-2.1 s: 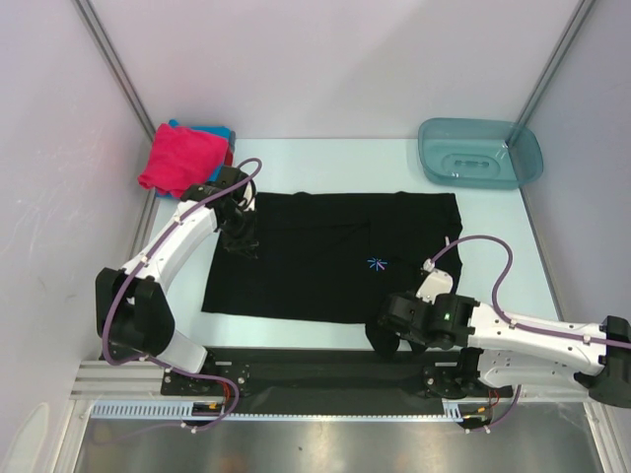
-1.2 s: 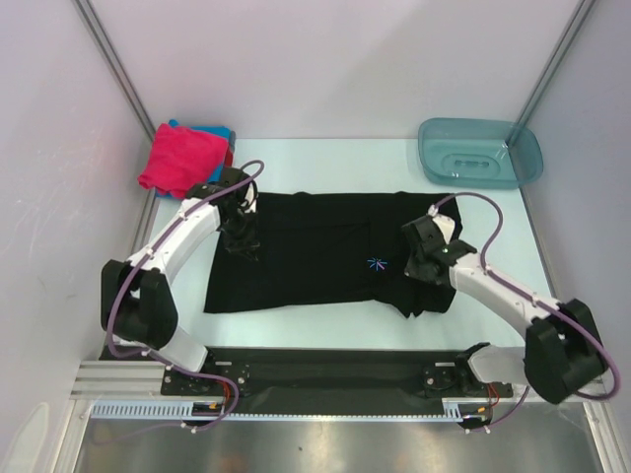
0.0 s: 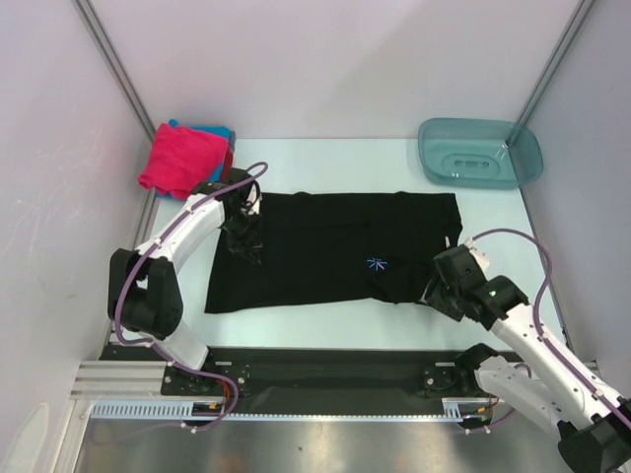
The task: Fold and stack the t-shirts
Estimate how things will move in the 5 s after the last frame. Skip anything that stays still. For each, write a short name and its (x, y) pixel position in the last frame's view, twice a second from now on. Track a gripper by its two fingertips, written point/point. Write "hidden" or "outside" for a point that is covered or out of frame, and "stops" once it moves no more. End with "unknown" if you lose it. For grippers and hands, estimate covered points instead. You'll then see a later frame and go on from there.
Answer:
robot's right gripper: (423, 298)/(439, 307) (421, 304)/(434, 312) (419, 277)/(433, 285) (424, 281)/(437, 289) (422, 290)/(433, 298) (424, 292)/(424, 292) (428, 274)/(428, 274) (427, 273)/(436, 278) (421, 294)/(433, 301) (420, 294)/(424, 296) (423, 271)/(423, 271)

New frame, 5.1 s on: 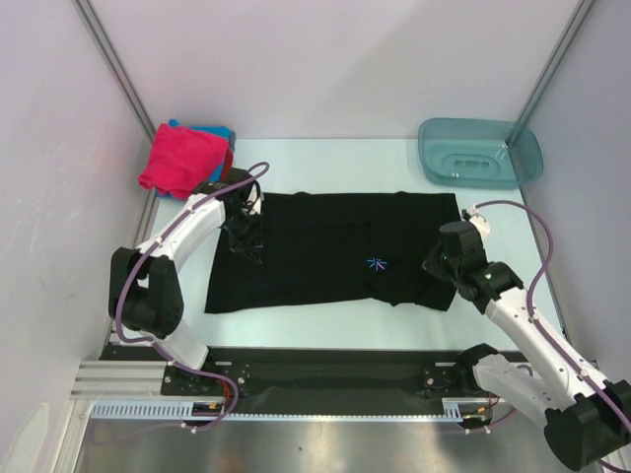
robot's right gripper: (427, 259)/(427, 259) (438, 237)/(438, 237) (417, 212)/(425, 216) (401, 202)/(420, 208) (395, 266)/(411, 273) (392, 271)/(404, 277) (397, 266)/(410, 272) (399, 267)/(412, 273) (399, 268)/(402, 270) (402, 266)/(402, 266) (402, 245)/(402, 245)

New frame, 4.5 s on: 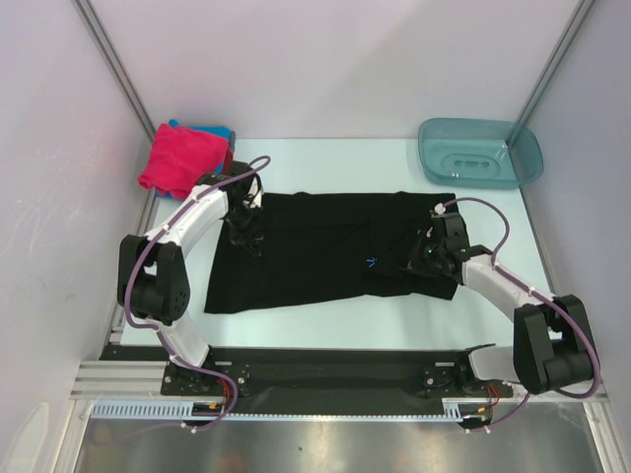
robot's right gripper: (402, 266)/(402, 266) (401, 241)/(401, 241) (393, 222)/(397, 224) (388, 207)/(397, 210) (388, 227)/(399, 231) (383, 230)/(394, 234) (384, 230)/(385, 230) (379, 203)/(380, 203) (377, 199)/(383, 202) (415, 220)/(426, 223) (428, 257)/(442, 261)

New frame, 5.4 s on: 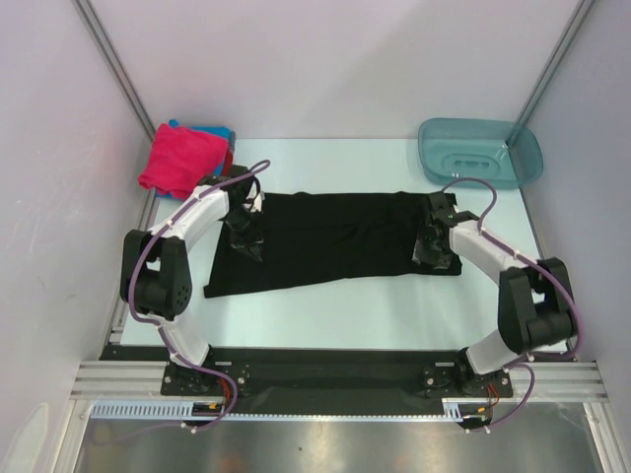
black t-shirt: (331, 237) (331, 243) (331, 249) (332, 256) (342, 264) (344, 265) (344, 265) (344, 265) (344, 264) (341, 256) (340, 244)
robot's left gripper: (259, 258)/(260, 258) (259, 258)/(260, 258) (259, 260)/(260, 260) (261, 262)/(262, 262) (264, 261)/(266, 261) (265, 237)/(267, 237) (261, 232)/(263, 231) (259, 232)/(262, 231) stops
robot's right gripper: (420, 261)/(434, 265) (416, 259)/(425, 260) (421, 258)/(421, 258) (431, 291)/(431, 291) (415, 287)/(442, 296) (422, 245)/(448, 256) (413, 239)/(437, 249) (416, 243)/(417, 244) (416, 242)/(416, 242) (412, 235)/(412, 235) (395, 201)/(395, 201)

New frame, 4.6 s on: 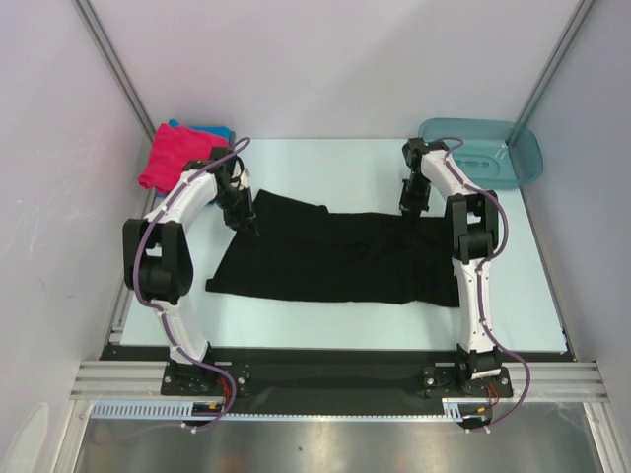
black t-shirt: (340, 254) (340, 241) (340, 240) (340, 240) (340, 240) (340, 240) (339, 241) (334, 242) stops
robot's left gripper: (255, 234)/(258, 233) (255, 234)/(257, 234) (258, 223)/(269, 220) (256, 216)/(282, 211) (272, 215)/(282, 215) (275, 215)/(275, 215) (272, 216)/(272, 216) (259, 218)/(259, 218) (229, 221)/(258, 215) (266, 202)/(294, 195) (252, 209)/(277, 196)
robot's right gripper: (407, 226)/(407, 226) (390, 198)/(397, 201) (390, 179)/(404, 182) (382, 161)/(397, 163) (381, 157)/(396, 160) (388, 165)/(403, 167) (398, 183)/(414, 186) (399, 192)/(415, 195) (405, 217)/(422, 220) (414, 240)/(430, 243) (419, 245)/(435, 247)

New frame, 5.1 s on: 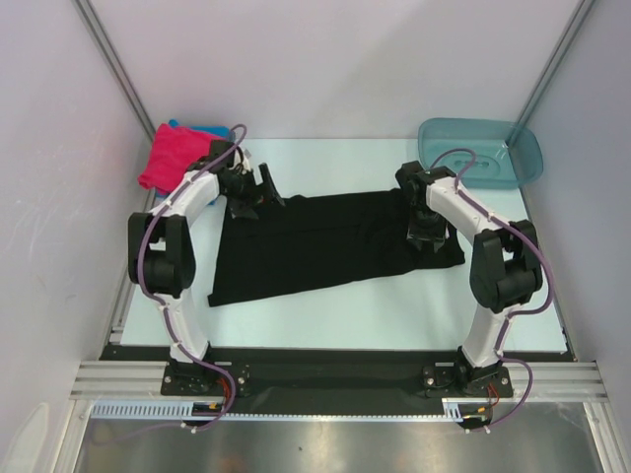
robot's left gripper: (260, 217)/(284, 204) (299, 238)/(321, 233) (295, 257)/(319, 251) (293, 254)/(318, 250) (292, 253)/(317, 251) (290, 253)/(315, 252) (289, 253)/(314, 252) stops
robot's right gripper: (423, 247)/(437, 249) (423, 243)/(435, 246) (425, 258)/(441, 263) (429, 253)/(444, 259) (444, 267)/(444, 267) (466, 280)/(466, 280) (456, 244)/(476, 256) (430, 232)/(444, 242) (431, 230)/(442, 237) (439, 234)/(439, 234) (446, 218)/(448, 219)

